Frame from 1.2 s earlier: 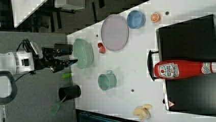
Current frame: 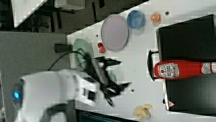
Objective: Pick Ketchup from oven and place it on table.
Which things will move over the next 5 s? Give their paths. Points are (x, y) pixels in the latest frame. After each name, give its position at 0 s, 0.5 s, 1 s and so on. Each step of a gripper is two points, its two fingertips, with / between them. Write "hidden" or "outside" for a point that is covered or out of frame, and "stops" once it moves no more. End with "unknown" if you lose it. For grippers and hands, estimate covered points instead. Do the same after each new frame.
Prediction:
red ketchup bottle: (183, 69) (183, 69) (186, 71) (159, 64) (122, 53) (95, 45) (111, 54) (127, 62) (132, 65) (133, 66) (134, 67)
black robot gripper: (121, 62)/(131, 83) (149, 61)/(156, 81) (166, 62)/(170, 79) (142, 57)/(147, 71) (111, 50)/(119, 61) (89, 46)/(99, 55) (105, 54)/(114, 63) (120, 62)/(129, 70) (102, 58)/(111, 68) (75, 51)/(86, 62) (67, 52)/(77, 65)

